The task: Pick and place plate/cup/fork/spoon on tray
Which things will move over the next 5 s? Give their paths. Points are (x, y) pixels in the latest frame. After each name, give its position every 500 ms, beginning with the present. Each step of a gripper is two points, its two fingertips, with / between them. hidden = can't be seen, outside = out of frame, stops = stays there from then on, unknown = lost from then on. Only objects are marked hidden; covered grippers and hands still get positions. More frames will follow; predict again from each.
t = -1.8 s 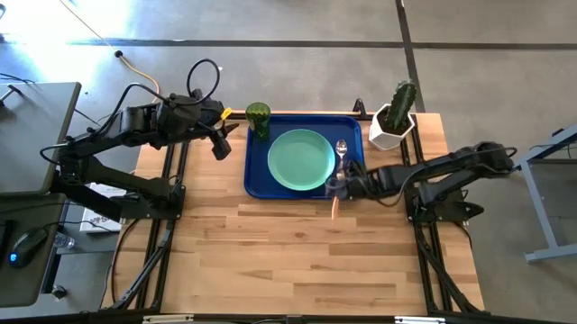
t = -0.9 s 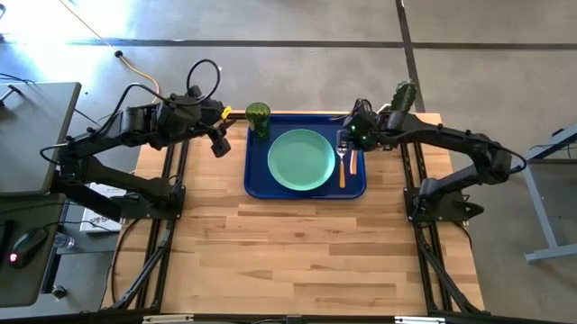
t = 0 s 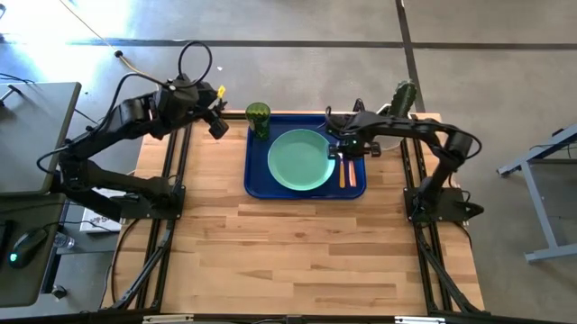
robot's left gripper: (218, 94)/(225, 102) (217, 92)/(224, 100) (216, 90)/(222, 98) (216, 90)/(222, 98) (216, 90)/(222, 98) (216, 90)/(222, 98) (227, 111)/(231, 119) (226, 130)/(230, 137) (211, 144)/(215, 150) (213, 152)/(215, 158) (224, 161)/(225, 167)
robot's right gripper: (349, 161)/(350, 161) (351, 158)/(352, 158) (350, 163)/(352, 163) (349, 164)/(352, 164) (348, 164)/(353, 164) (345, 160)/(351, 161) (321, 152)/(326, 152) (289, 147)/(291, 145) (286, 139)/(287, 137) (287, 128)/(288, 126) (291, 128)/(290, 126)

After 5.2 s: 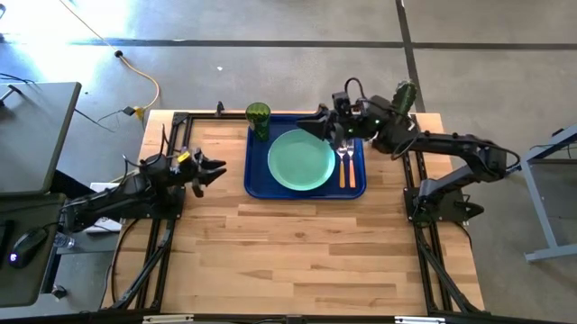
robot's right gripper: (297, 124)/(296, 121) (336, 108)/(335, 103) (381, 132)/(380, 126) (379, 143)/(380, 137) (368, 150)/(369, 145) (359, 165)/(360, 161) (358, 173)/(358, 168) (358, 176)/(358, 172) stops

